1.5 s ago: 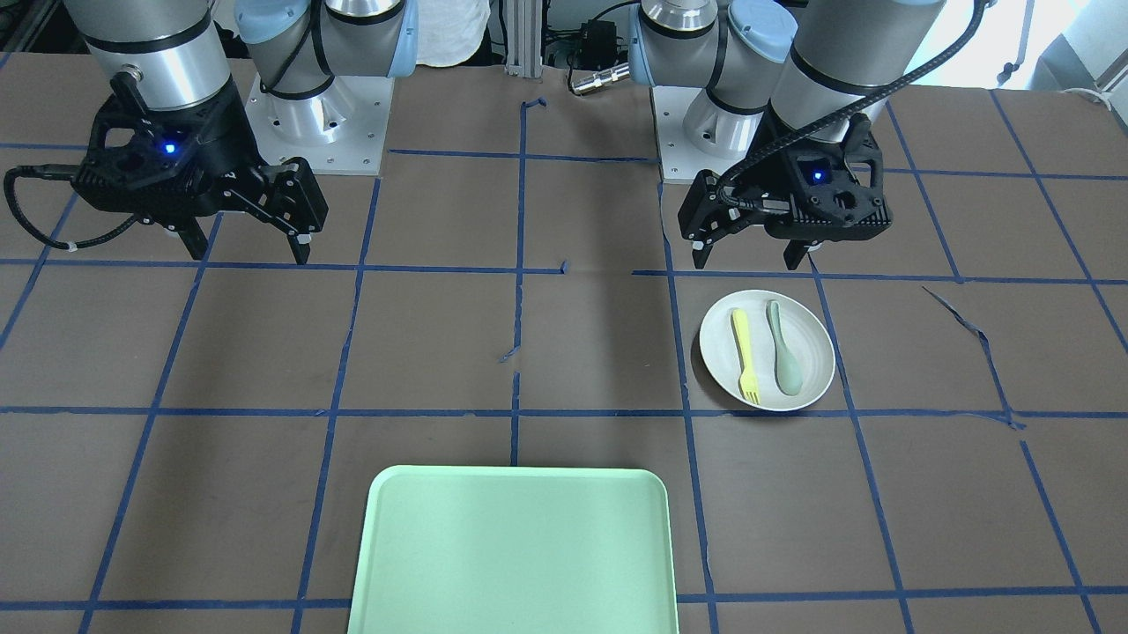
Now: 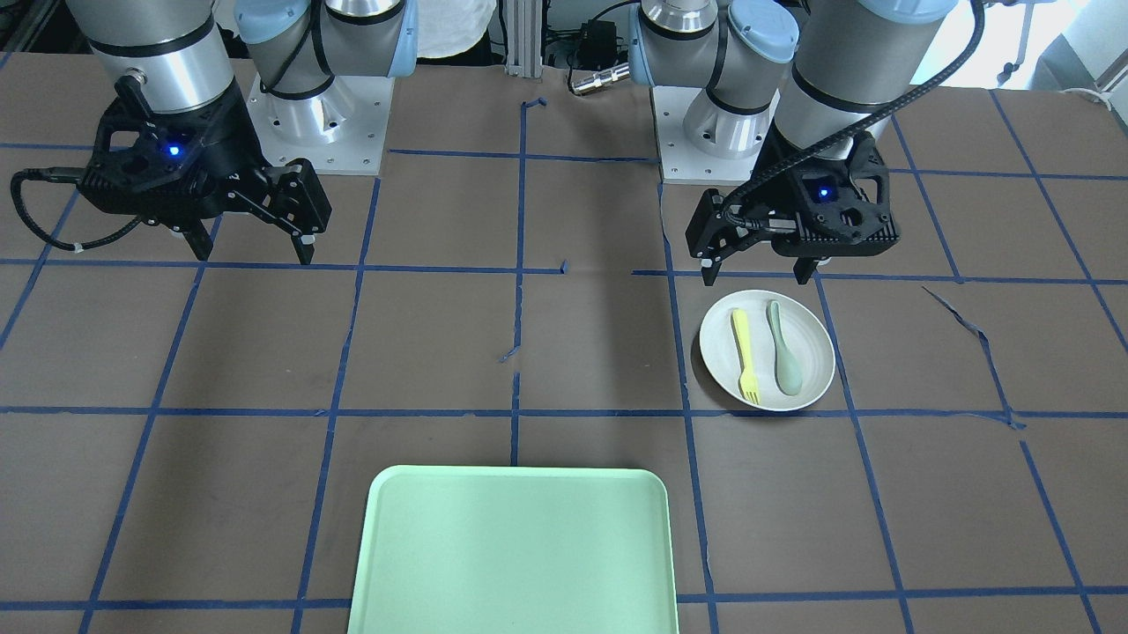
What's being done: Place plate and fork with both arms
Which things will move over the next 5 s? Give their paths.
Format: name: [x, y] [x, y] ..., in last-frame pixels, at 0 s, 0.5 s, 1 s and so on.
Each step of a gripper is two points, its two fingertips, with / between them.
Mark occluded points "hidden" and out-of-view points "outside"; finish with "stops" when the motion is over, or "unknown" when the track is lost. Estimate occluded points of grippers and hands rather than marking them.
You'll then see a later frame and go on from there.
white round plate: [767, 350] [767, 350] [767, 350] [767, 350] [768, 351] [770, 352] [772, 356] [772, 369] [766, 390] [754, 416] [707, 469]
yellow plastic fork: [745, 356] [745, 356] [745, 356] [745, 356] [747, 356] [749, 357] [751, 361] [751, 376] [743, 397] [730, 423] [681, 476]
pale green spoon: [782, 350] [782, 350] [782, 350] [782, 350] [784, 351] [786, 352] [788, 355] [788, 368] [781, 388] [769, 413] [721, 465]
robot's left gripper: [793, 278]/[709, 279] [809, 281]/[726, 281] [870, 323]/[800, 319] [869, 346]/[817, 342] [852, 353]/[812, 352] [828, 355]/[819, 354] [828, 356]/[823, 356] [827, 366]/[825, 366] [838, 379]/[836, 379] [826, 403]/[824, 402] [780, 459]/[778, 459]

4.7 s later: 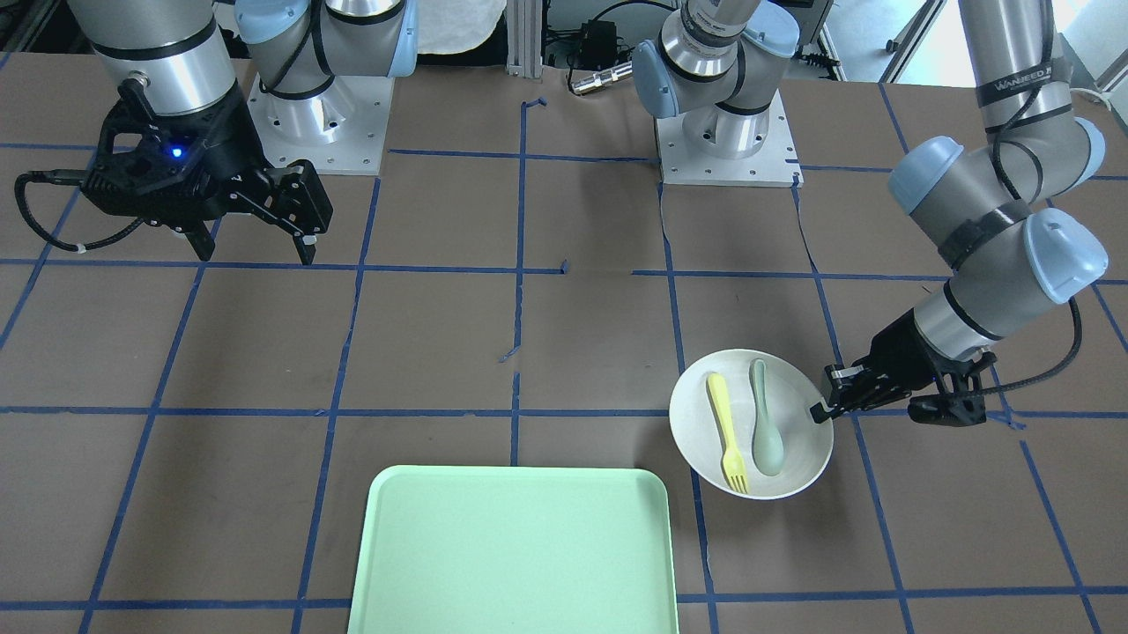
white round plate: [751, 424] [684, 492] [625, 540] [579, 554] [533, 567] [514, 573] stops
yellow plastic fork: [726, 432] [659, 499] [599, 548] [554, 562] [509, 577] [492, 583] stops
pale green spoon: [765, 421] [700, 487] [641, 536] [597, 552] [552, 568] [534, 575] stops
robot's left gripper: [813, 419]/[811, 419] [761, 484]/[759, 484] [686, 538]/[684, 538] [620, 557]/[618, 557] [590, 570]/[587, 570] [587, 576]/[585, 576] [614, 573]/[569, 572] [696, 510]/[626, 510] [765, 353]/[688, 356] [790, 288]/[705, 288] [775, 280]/[692, 280]

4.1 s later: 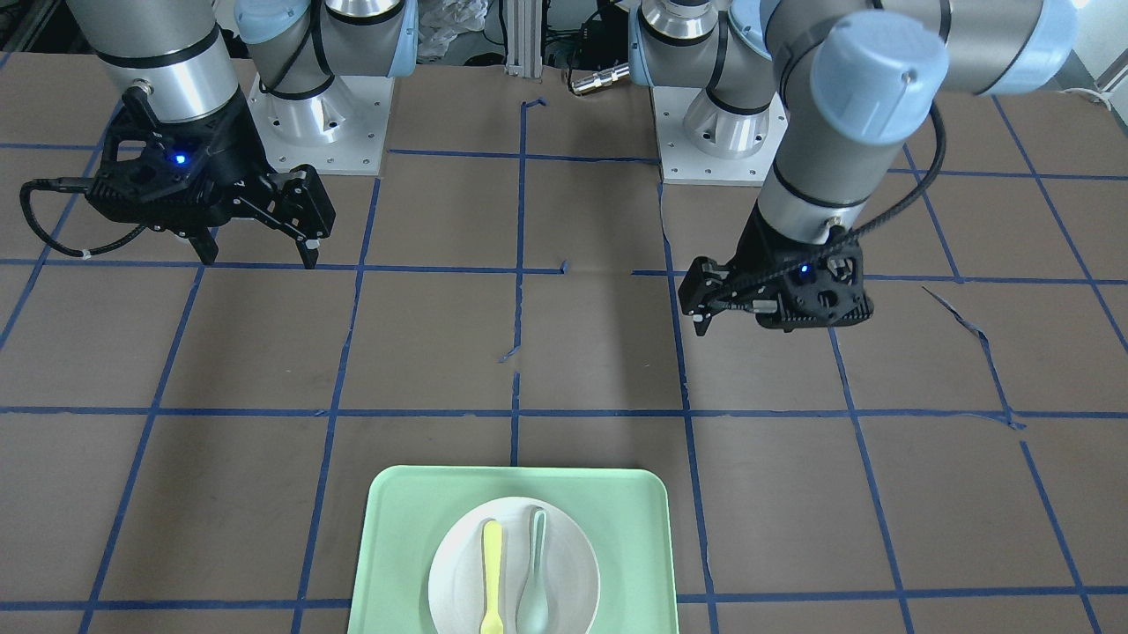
robot's left gripper: [779, 327]/[700, 330] [785, 284]/[700, 283] [775, 278]/[692, 277] stops
robot's right gripper: [310, 263]/[217, 259] [309, 264]/[216, 259] [310, 270]/[217, 265] [353, 368]/[266, 365] [405, 431]/[328, 430] [441, 458]/[365, 465] [482, 503]/[408, 515] [514, 521]/[446, 535] [515, 538]/[465, 549] [514, 545]/[472, 554] [510, 546]/[474, 554]

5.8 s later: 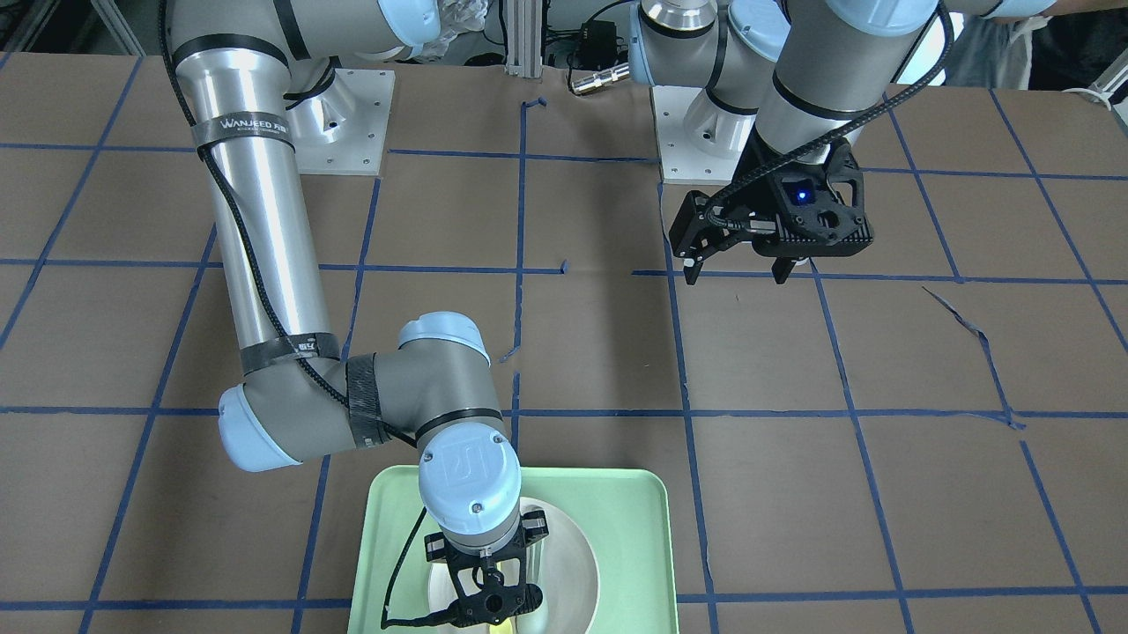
yellow plastic fork: [499, 585] [444, 585] [393, 585] stops
robot's left gripper: [772, 277]/[691, 278] [772, 278]/[691, 278] [772, 278]/[691, 279] [772, 278]/[691, 279] [772, 278]/[691, 279] [772, 277]/[691, 278] [773, 276]/[692, 277] [773, 275]/[692, 275] [804, 259]/[720, 265] [811, 242]/[726, 248] [779, 242]/[695, 243]
robot's right gripper: [501, 548]/[483, 552] [488, 524]/[469, 527] [409, 522]/[389, 523] [403, 543]/[385, 544] [410, 542]/[380, 543] [408, 491]/[330, 495] [352, 313]/[259, 313] [338, 252]/[247, 243] [339, 243]/[250, 232] [335, 236]/[245, 225] [339, 229]/[248, 219]

